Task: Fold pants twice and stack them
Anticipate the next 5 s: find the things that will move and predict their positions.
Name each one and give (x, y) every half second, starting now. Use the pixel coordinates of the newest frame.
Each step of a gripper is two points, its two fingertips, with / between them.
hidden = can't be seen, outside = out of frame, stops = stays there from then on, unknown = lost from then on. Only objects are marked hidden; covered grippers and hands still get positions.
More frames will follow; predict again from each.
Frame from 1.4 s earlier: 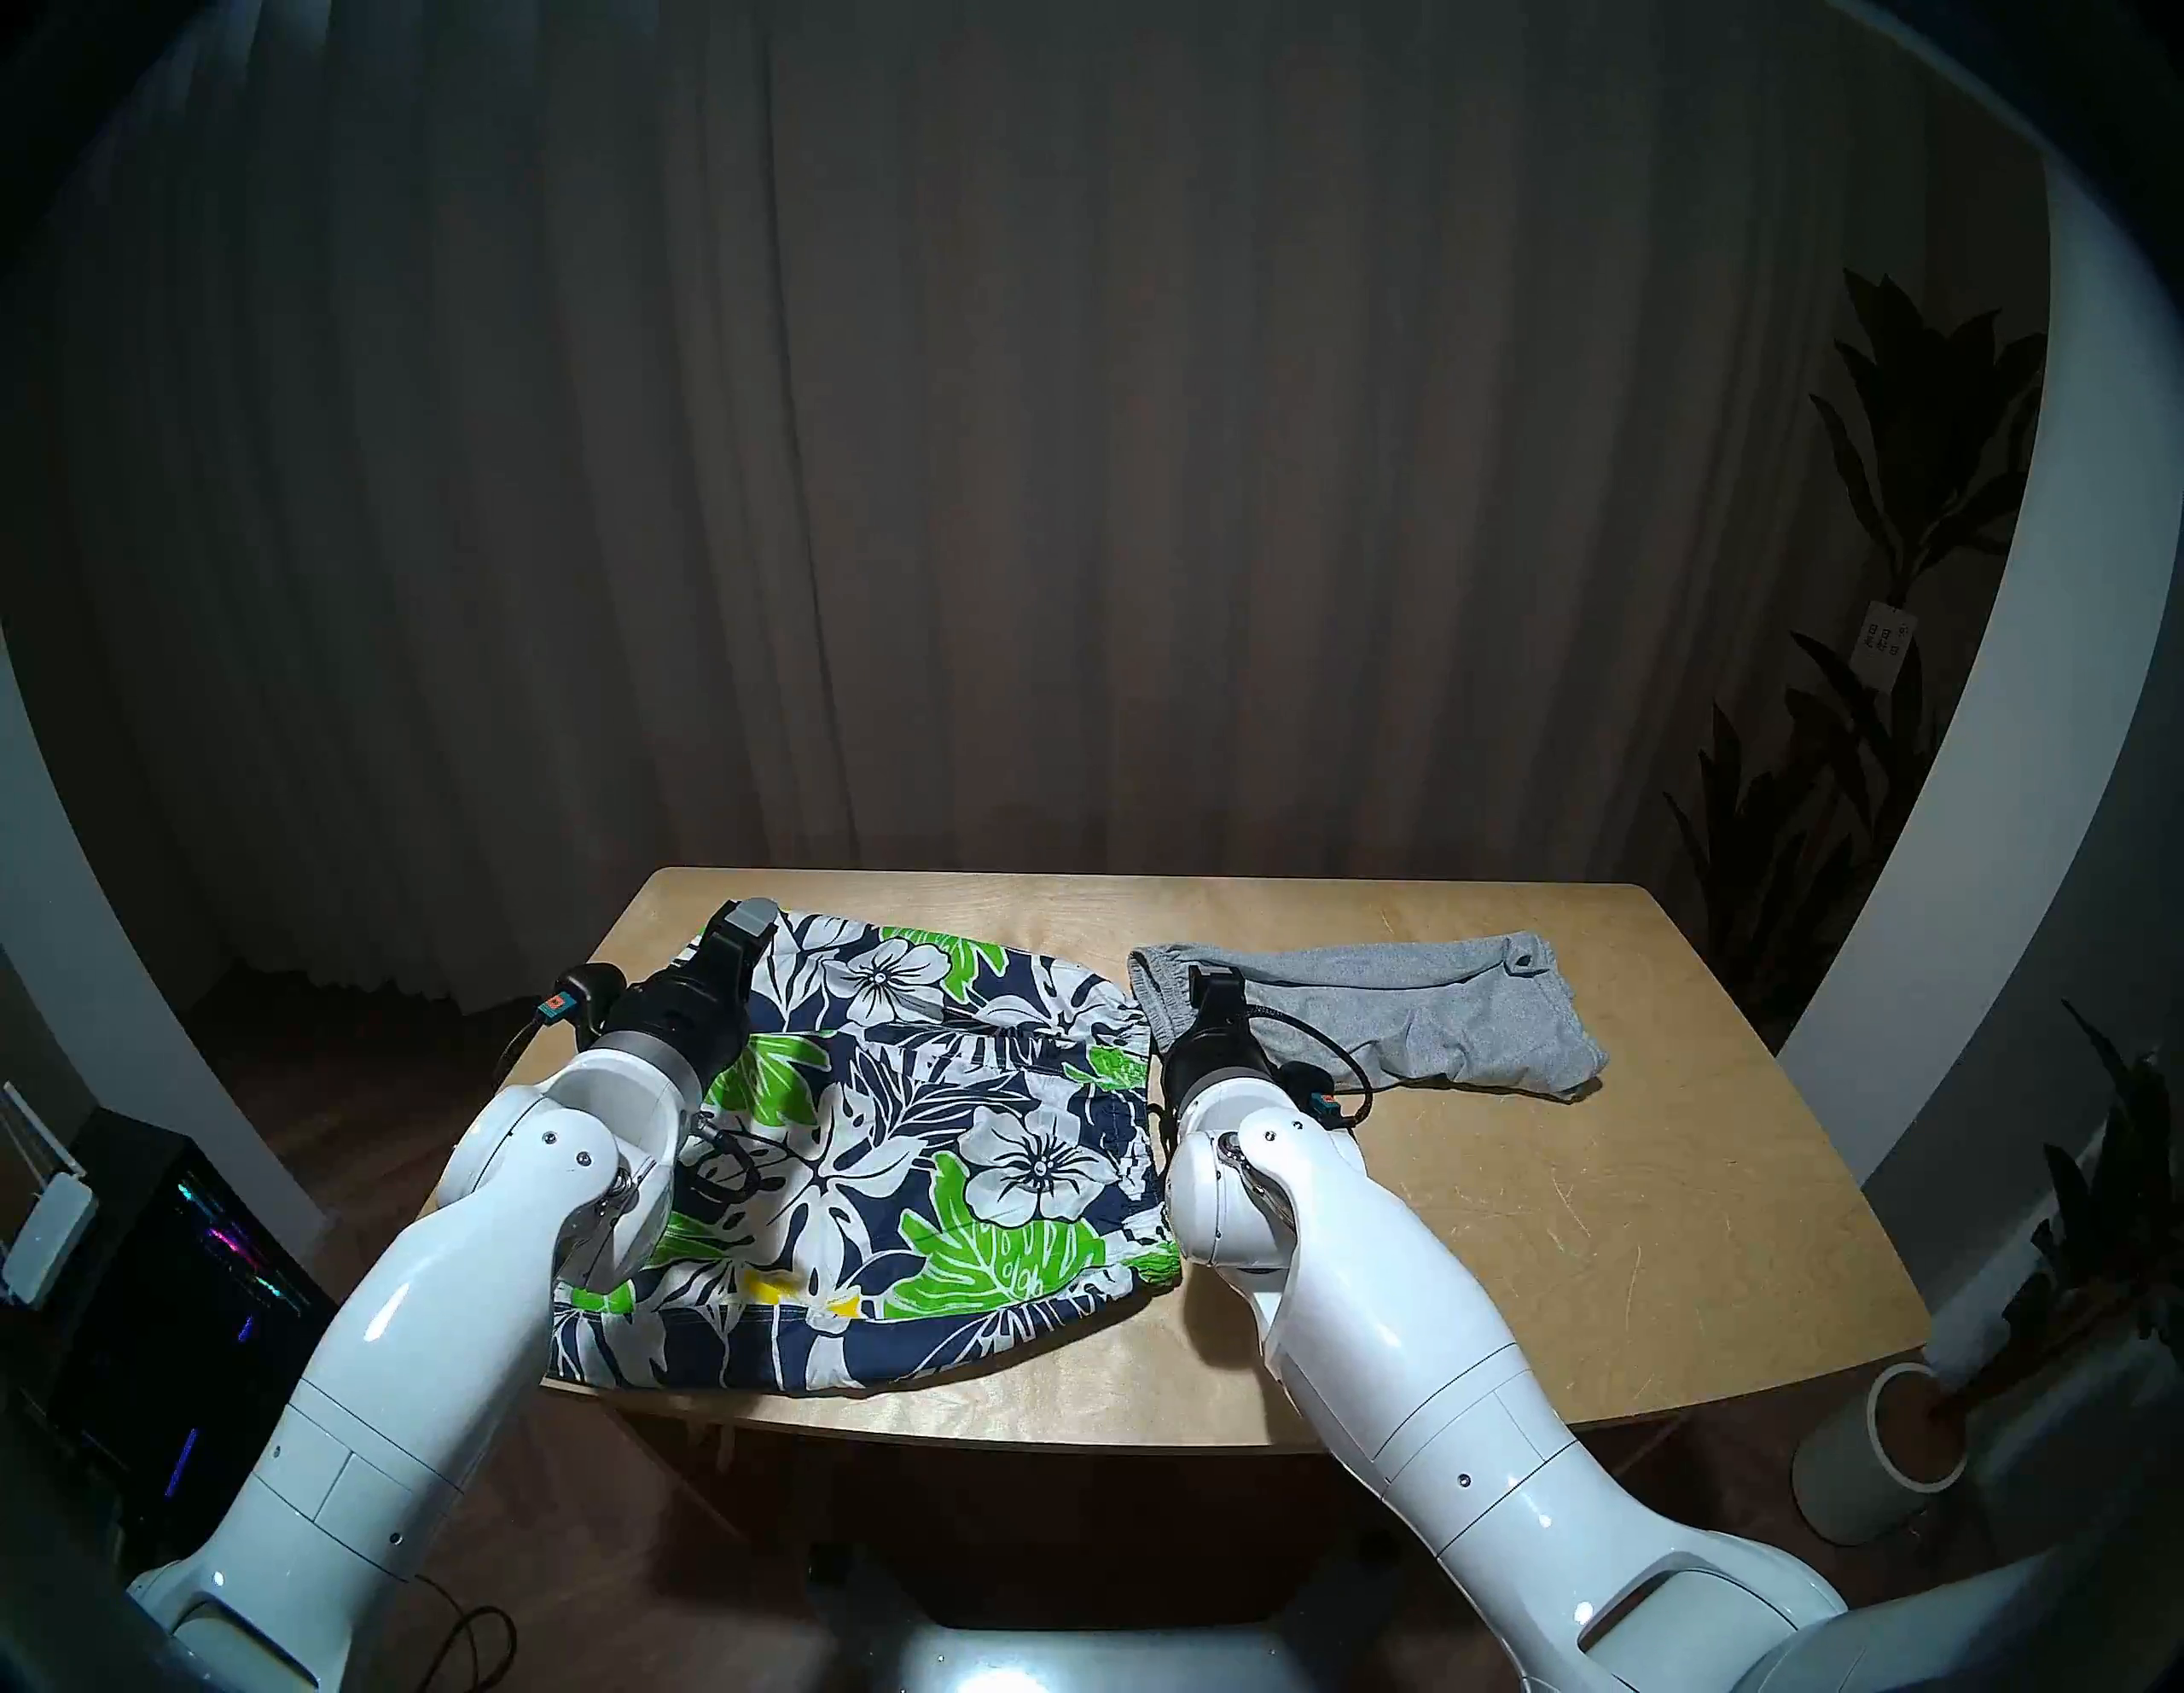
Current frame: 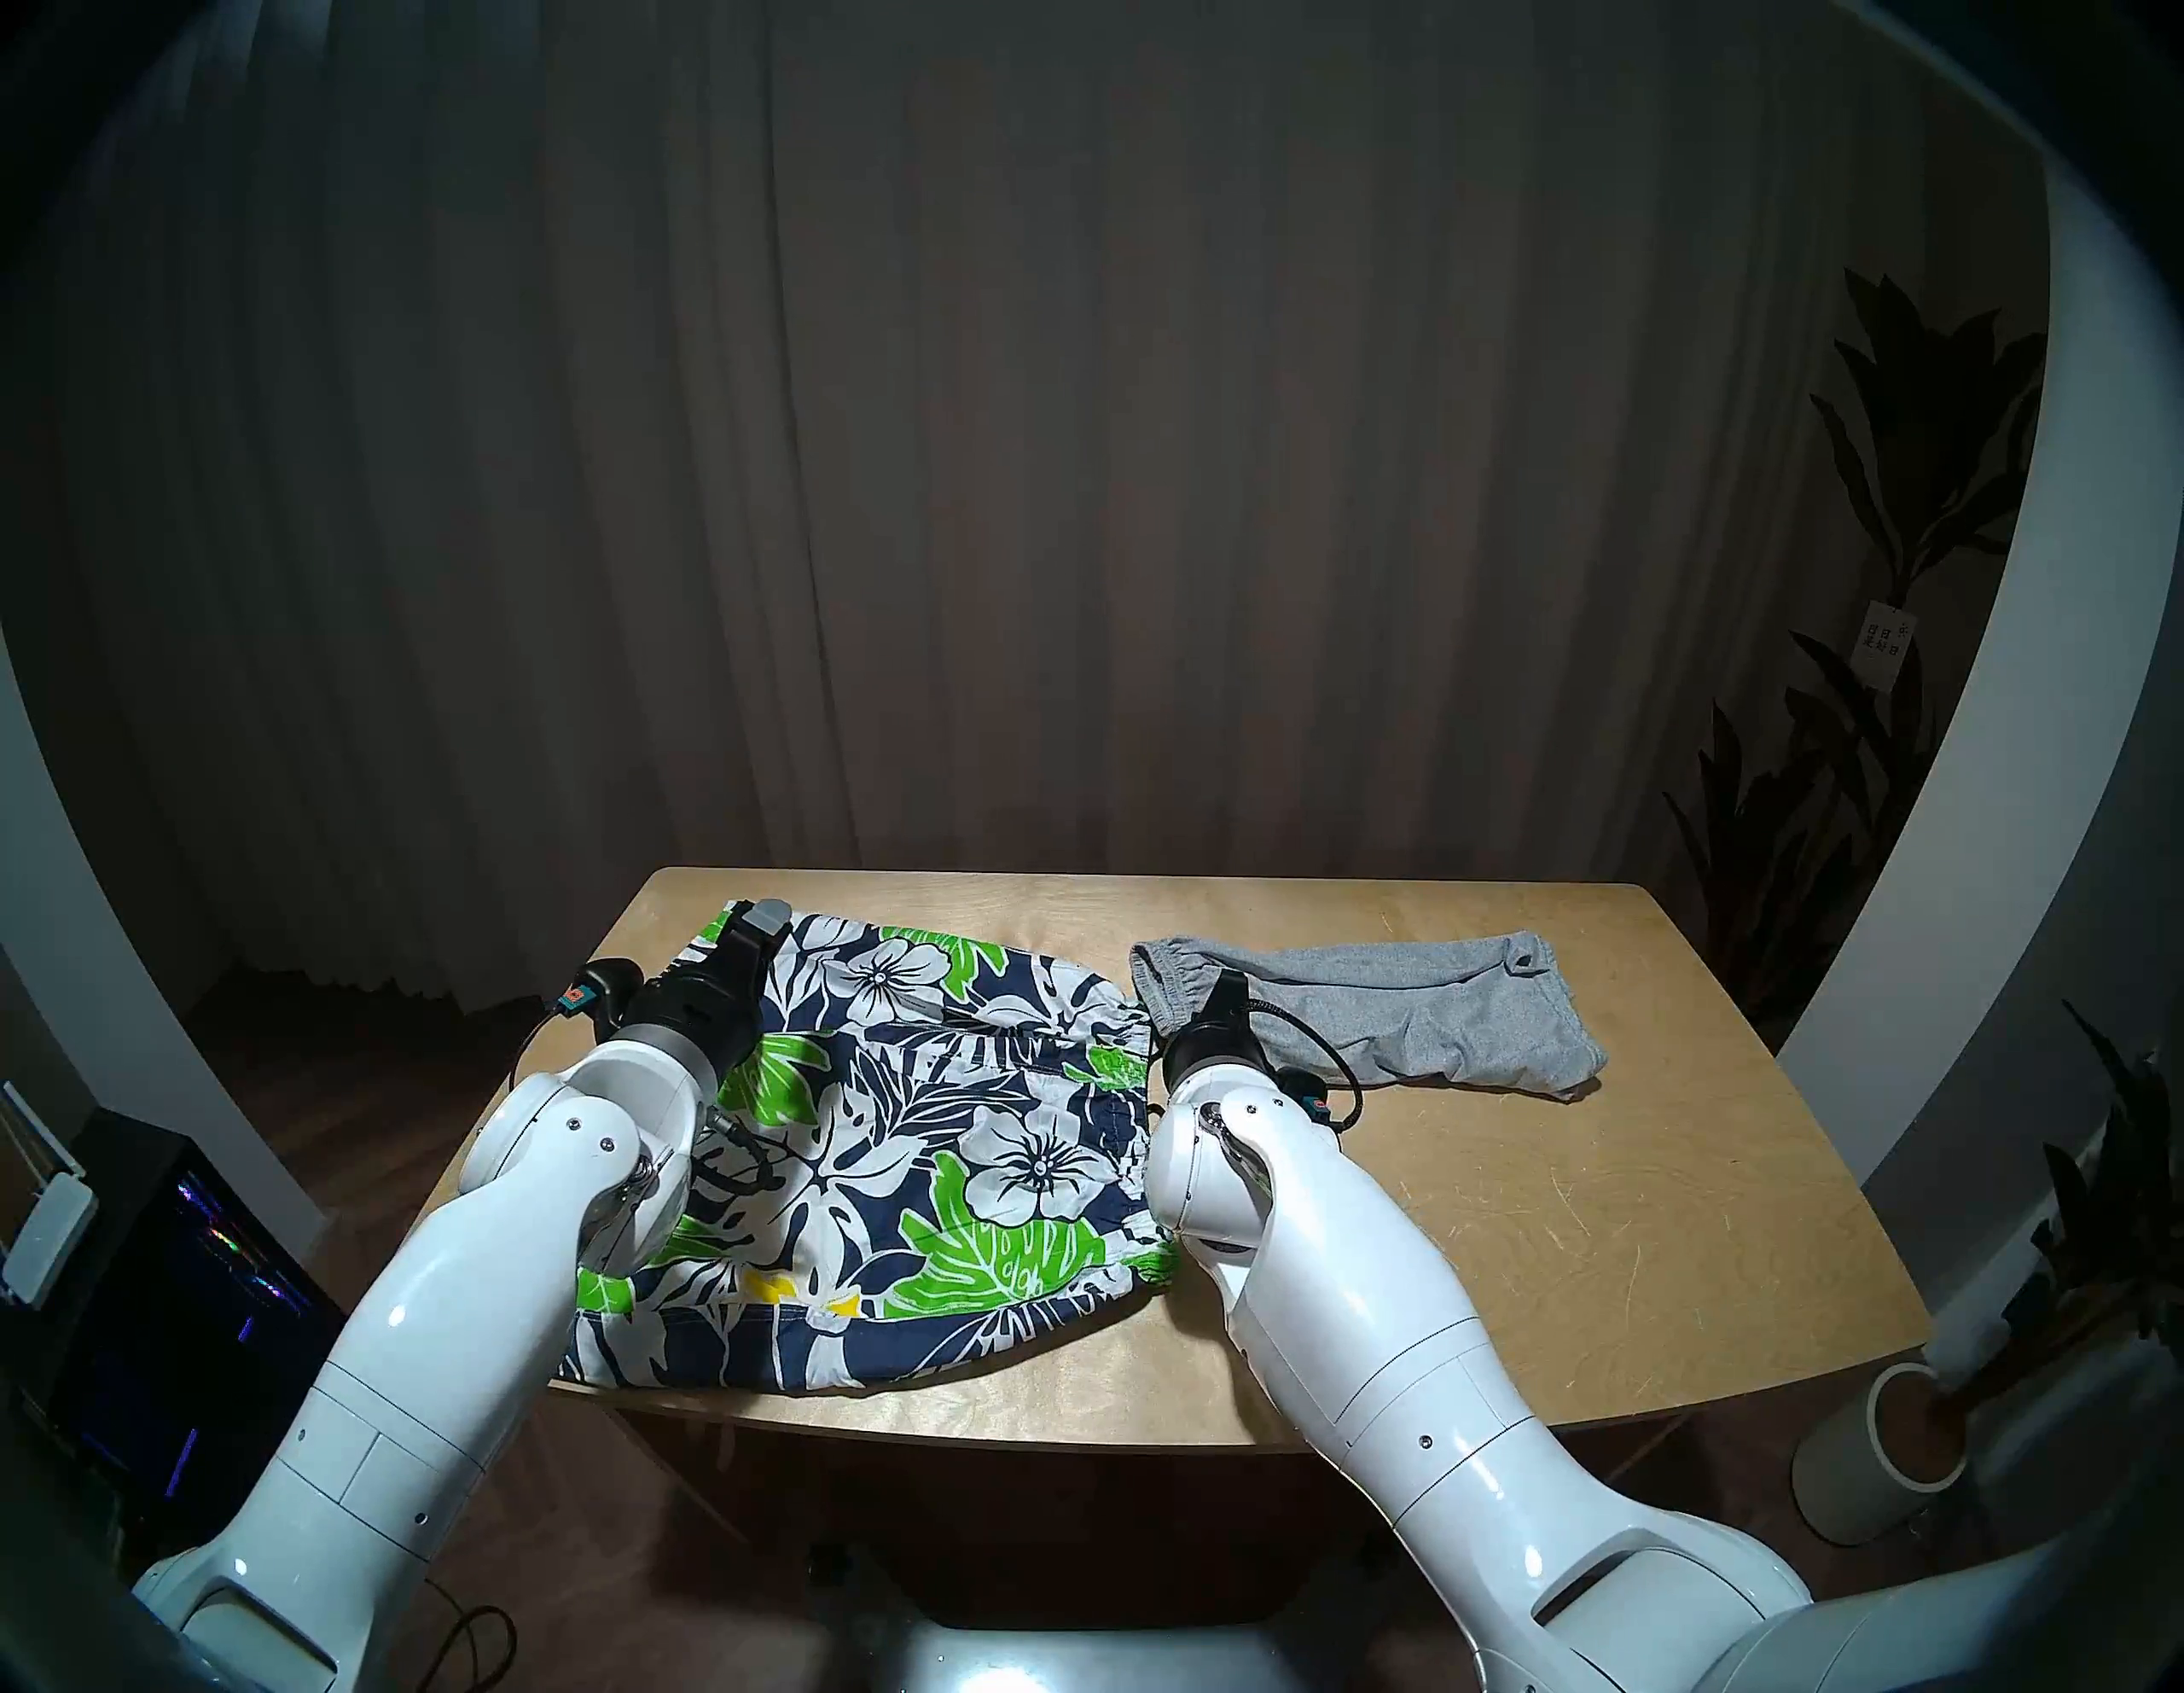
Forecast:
gray shorts: (1379, 1014) (1377, 1024) (1376, 1033) (1375, 1043) (1376, 1049) (1398, 1040) (1420, 1030) (1435, 1027) (1440, 1033) (1444, 1040) (1449, 1051)
robot's left gripper: (749, 979)/(787, 909) (765, 972)/(803, 903) (794, 968)/(832, 899) (823, 959)/(862, 890) (806, 967)/(844, 898) (836, 969)/(876, 901) (900, 966)/(944, 900) (951, 965)/(1001, 900) (996, 970)/(1049, 907) (1036, 981)/(1092, 919) (1059, 975)/(1116, 914)
robot's right gripper: (1196, 1031)/(1203, 1002) (1185, 1049)/(1186, 1046) (1199, 1051)/(1201, 1048) (1202, 1069)/(1204, 1066) (1208, 1063)/(1211, 1061) (1233, 1026)/(1235, 1025) (1361, 958)/(1364, 957) (1471, 960)/(1475, 960) (1509, 952)/(1512, 952) (1544, 989)/(1547, 989) (1583, 1038)/(1589, 1038)

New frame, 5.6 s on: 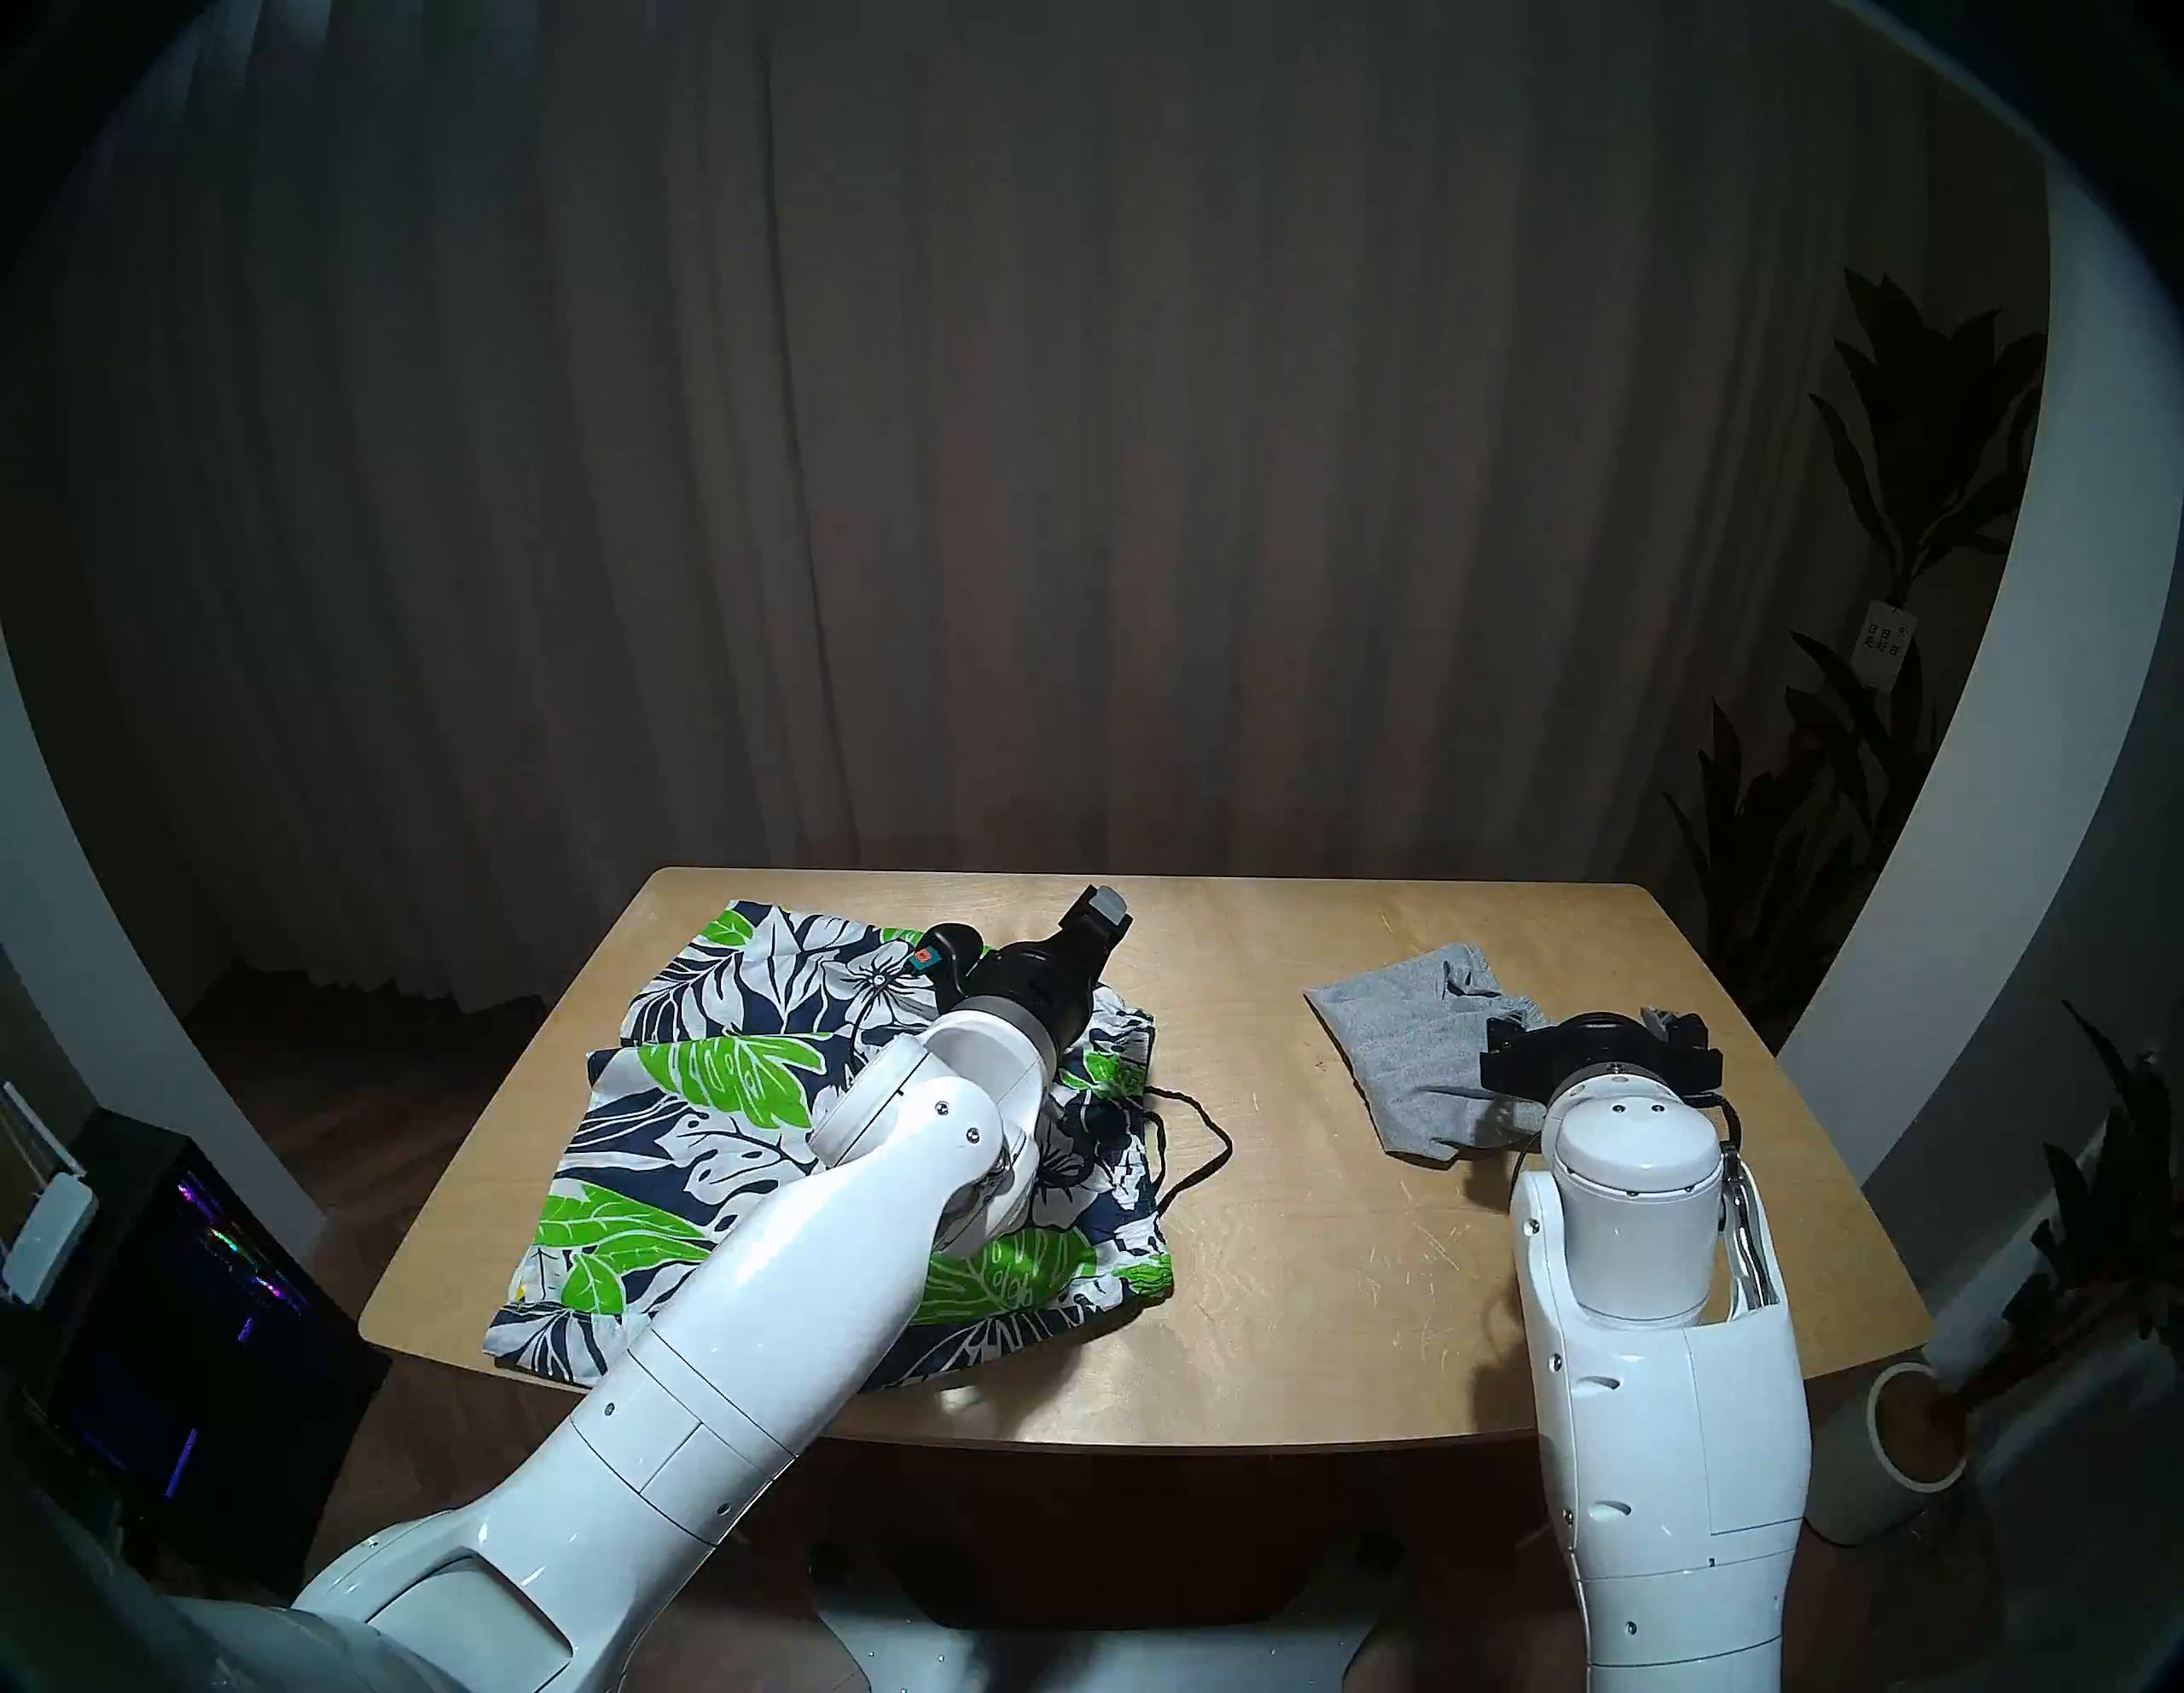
robot's left gripper: (1061, 962)/(1117, 899) (1026, 961)/(1079, 897) (996, 966)/(1046, 899) stops
robot's right gripper: (1533, 1013)/(1643, 1013) (1488, 998)/(1596, 972) (1498, 964)/(1589, 906) (1471, 998)/(1534, 916) (1493, 1021)/(1526, 924) (1533, 1011)/(1563, 913) (1544, 1031)/(1571, 937) (1574, 1059)/(1591, 962) (1604, 1095)/(1613, 997) (1611, 1115)/(1623, 1021) (1609, 1135)/(1618, 1043)

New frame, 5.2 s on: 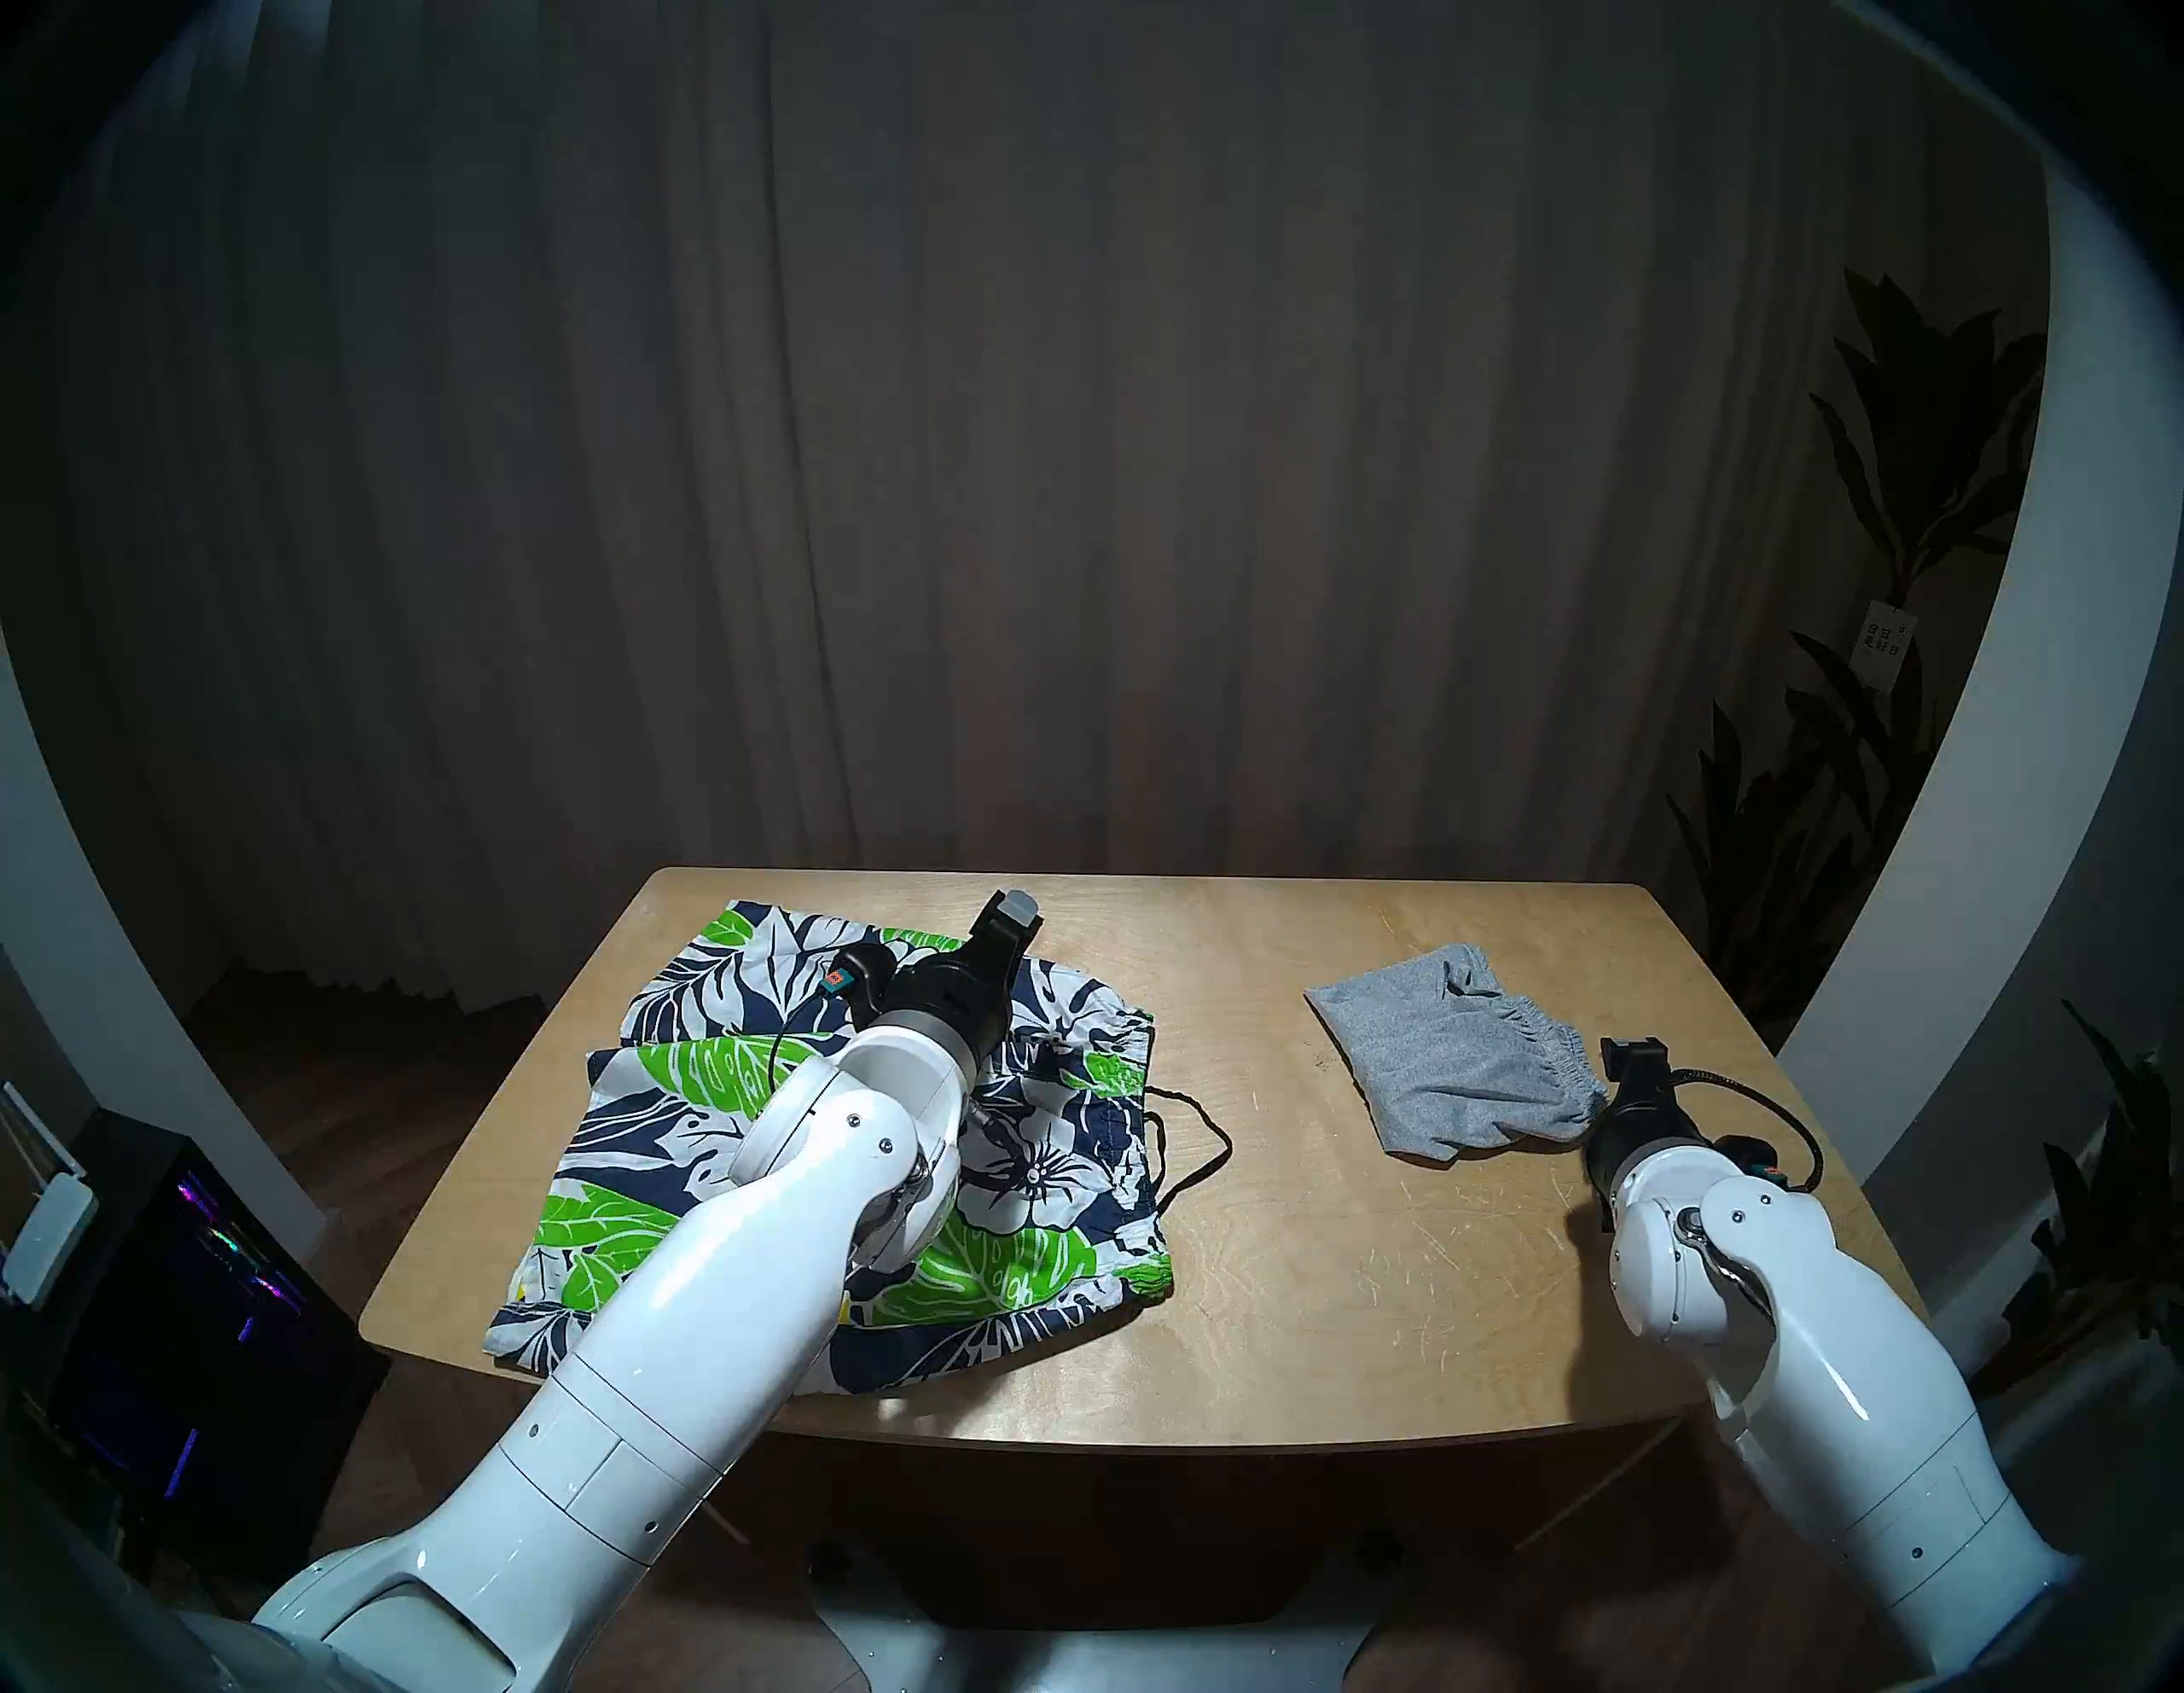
robot's left gripper: (983, 971)/(1029, 902) (981, 974)/(1027, 905) (981, 977)/(1027, 909) (982, 979)/(1029, 910) (986, 977)/(1032, 908) (982, 977)/(1028, 908) (980, 978)/(1026, 909) (984, 982)/(1030, 913) (988, 975)/(1033, 905) (975, 964)/(1020, 895) (925, 945)/(976, 880)
robot's right gripper: (1599, 1142)/(1605, 1050) (1593, 1138)/(1598, 1047) (1579, 1117)/(1583, 1029) (1577, 1050)/(1577, 1044) (1574, 1013)/(1575, 1011) (1541, 961)/(1542, 958) (1541, 965)/(1542, 963) (1549, 1090)/(1555, 1028) (1573, 1091)/(1588, 1003) (1560, 1066)/(1576, 972) (1348, 1076)/(1386, 975)

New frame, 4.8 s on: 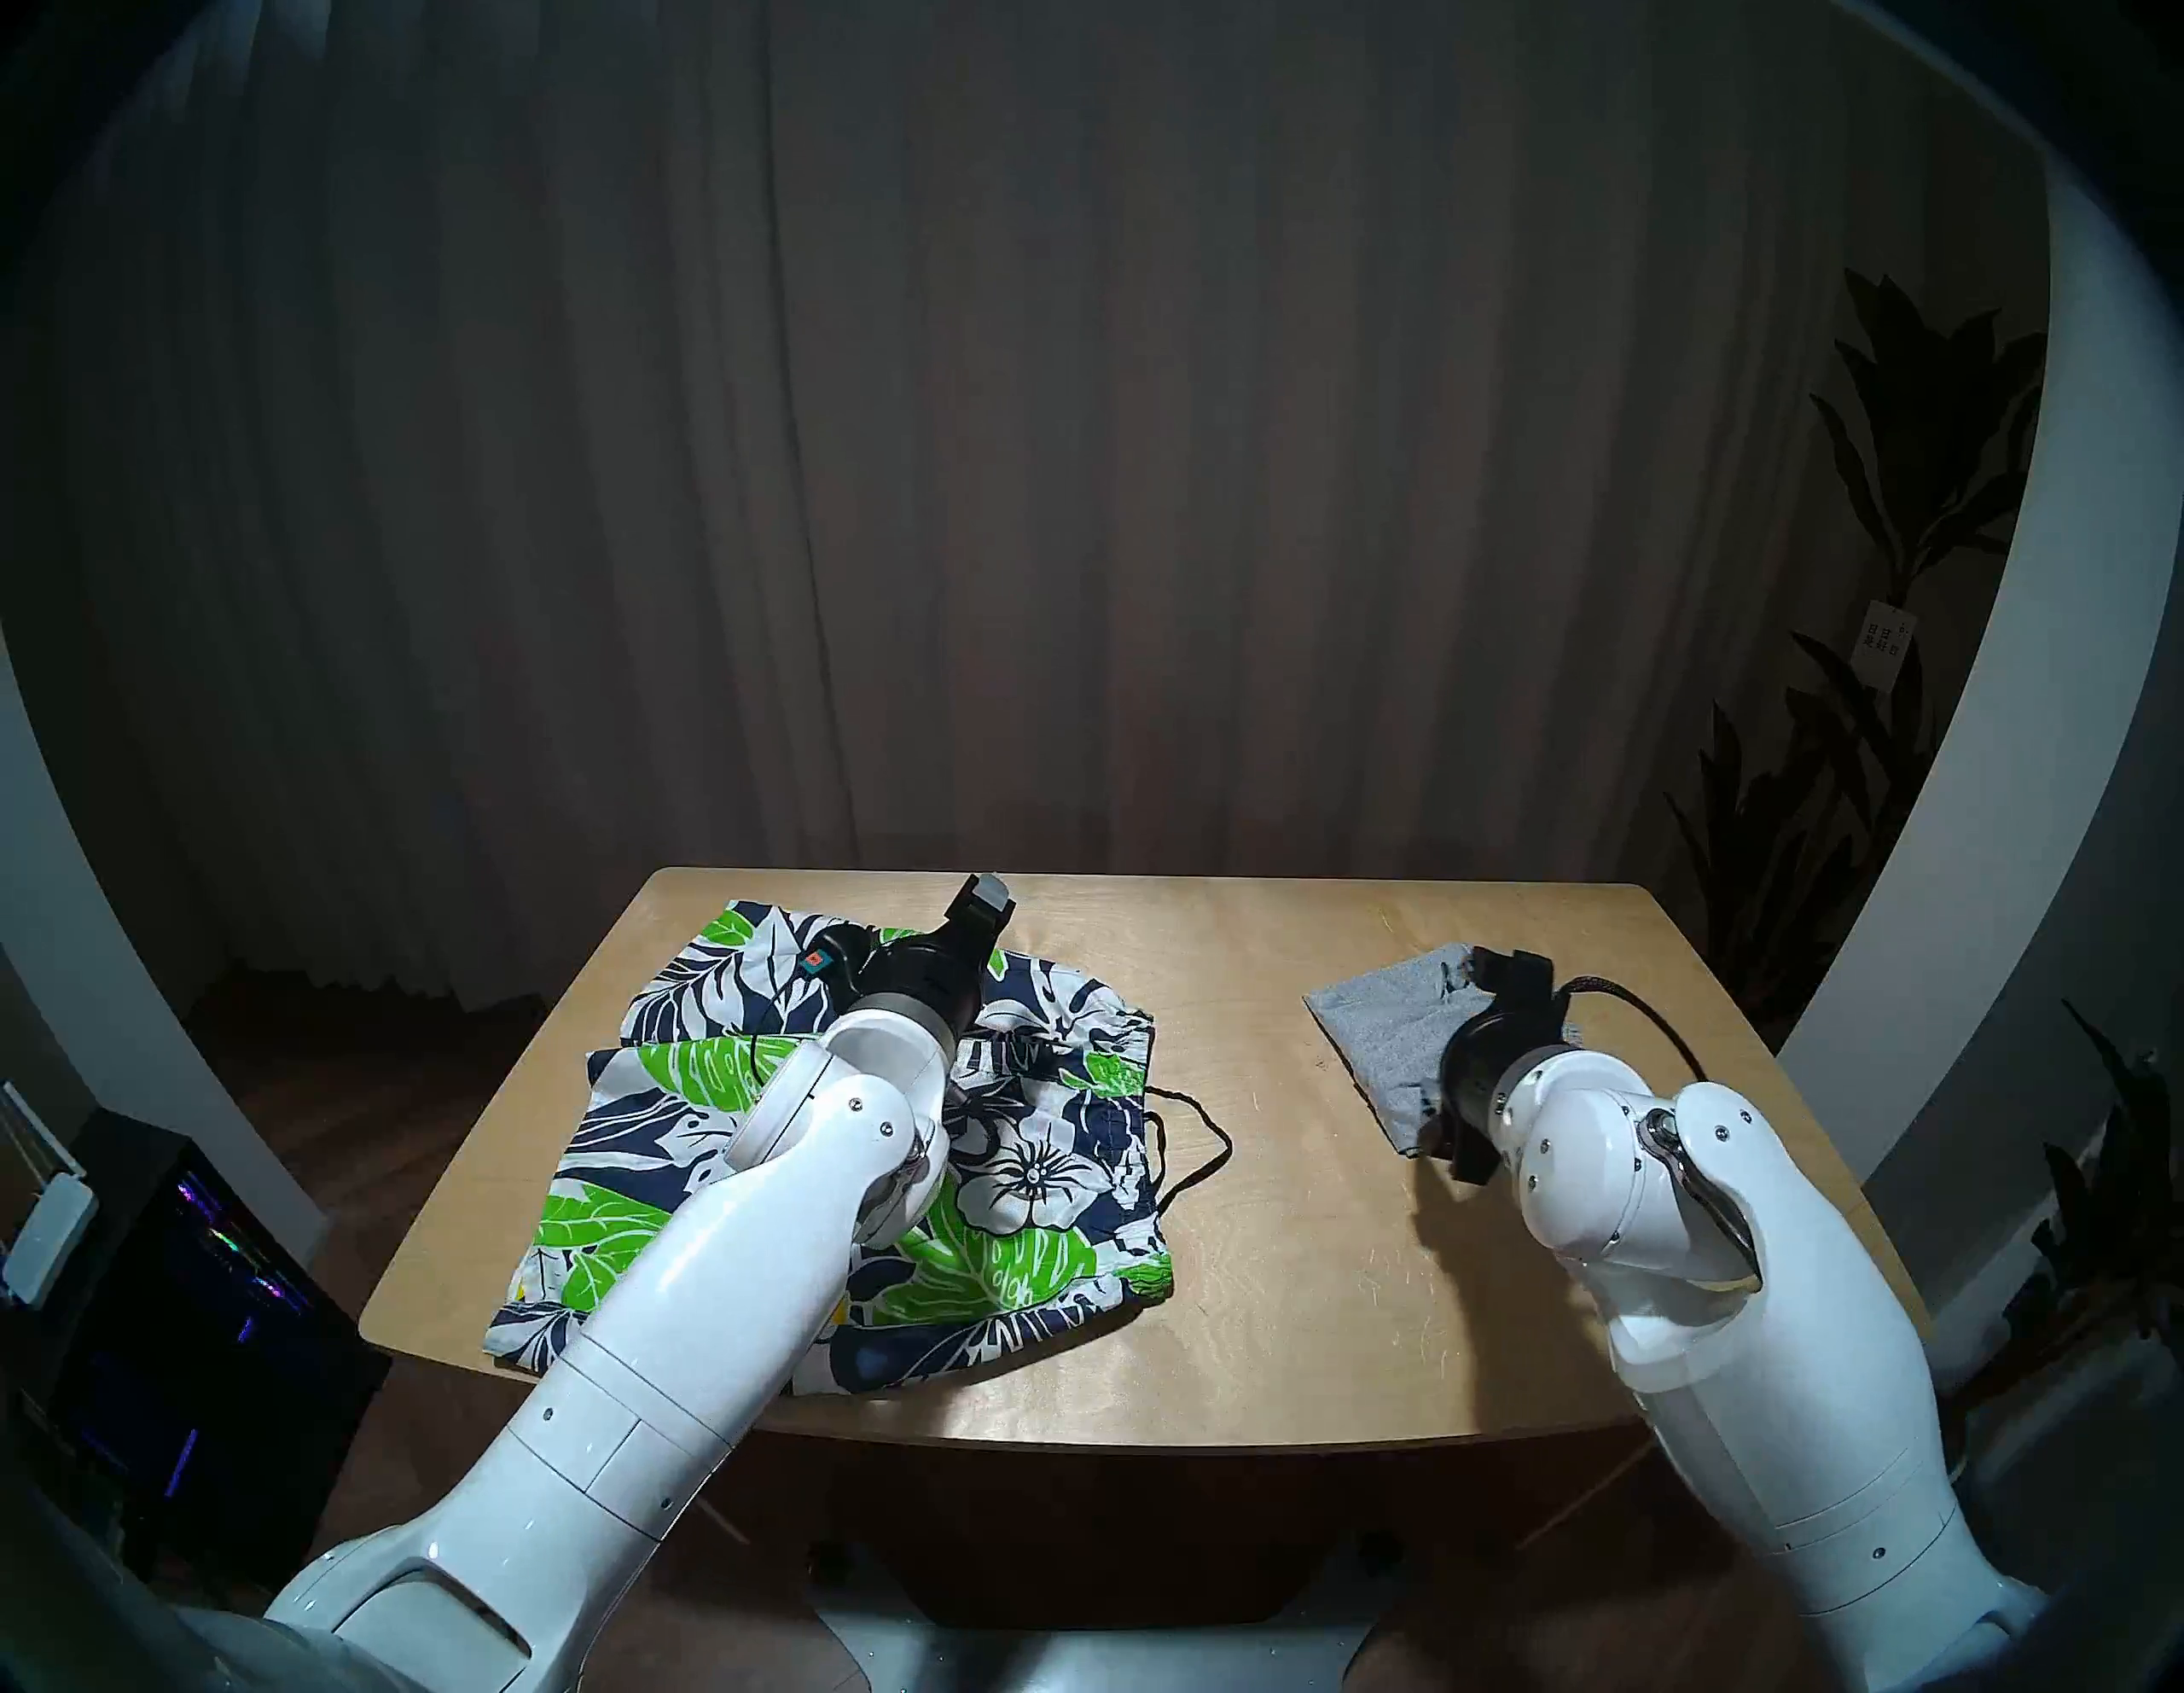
robot's left gripper: (949, 950)/(998, 884) (882, 950)/(932, 886) (780, 994)/(827, 929) (670, 1023)/(703, 954) (646, 1065)/(657, 995) (662, 1116)/(660, 1050) (674, 1132)/(687, 1071) (660, 1134)/(670, 1067) (659, 1166)/(641, 1085) (622, 1260)/(604, 1166) (615, 1363)/(594, 1261)
robot's right gripper: (1438, 1070)/(1469, 972) (1236, 1074)/(1284, 966) (1128, 1121)/(1179, 995) (1161, 1160)/(1192, 1046) (1138, 1153)/(1167, 1046) (1154, 1176)/(1193, 1076) (1160, 1196)/(1210, 1100) (1174, 1182)/(1224, 1087) (1199, 1179)/(1254, 1084) (1186, 1206)/(1243, 1109) (1194, 1210)/(1256, 1110)

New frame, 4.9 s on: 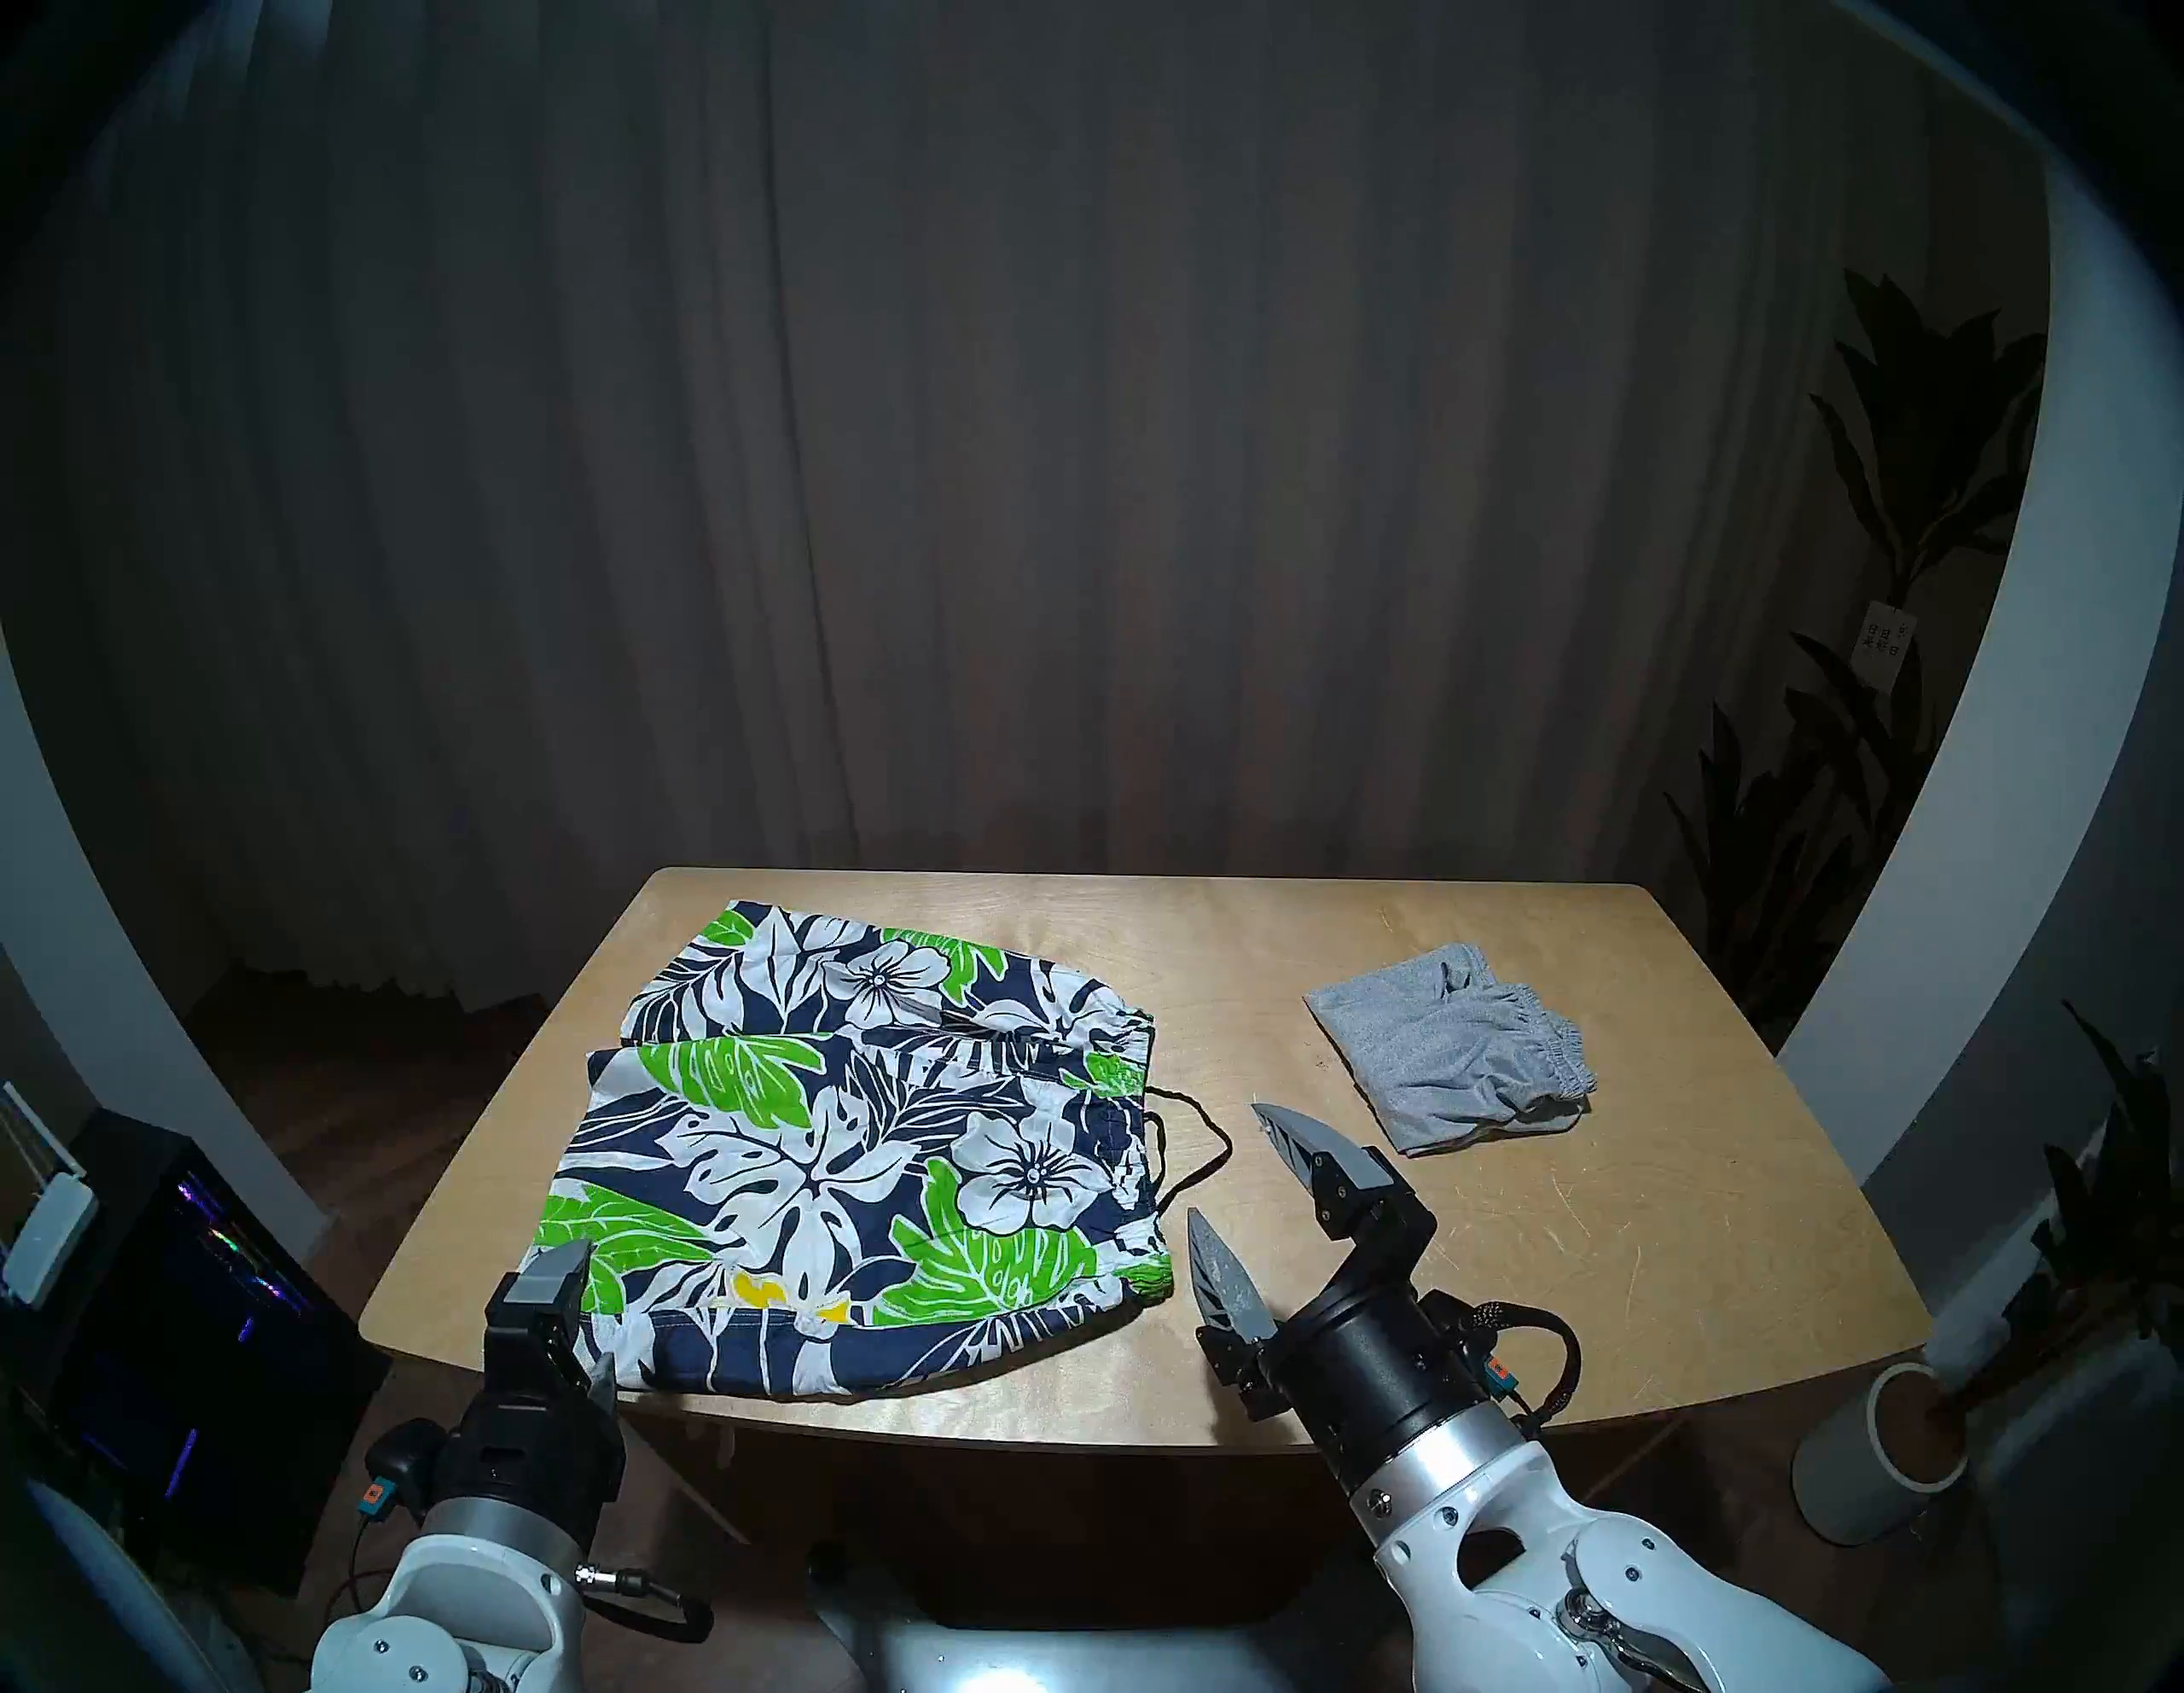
robot's left gripper: (614, 1347)/(593, 1245) (625, 1389)/(608, 1287) (645, 1362)/(638, 1259) (644, 1364)/(642, 1258) (636, 1369)/(632, 1262) (636, 1365)/(634, 1258) (620, 1389)/(621, 1278) (613, 1384)/(615, 1273) (592, 1379)/(594, 1269) stops
robot's right gripper: (1192, 1206)/(1252, 1107) (1189, 1208)/(1251, 1108) (1188, 1196)/(1249, 1097) (1175, 1204)/(1234, 1104) (1158, 1245)/(1205, 1147) (1125, 1257)/(1161, 1162) (1110, 1250)/(1142, 1156) (1105, 1251)/(1136, 1156) (1100, 1254)/(1129, 1158) (1081, 1264)/(1107, 1166) (1090, 1286)/(1106, 1189)

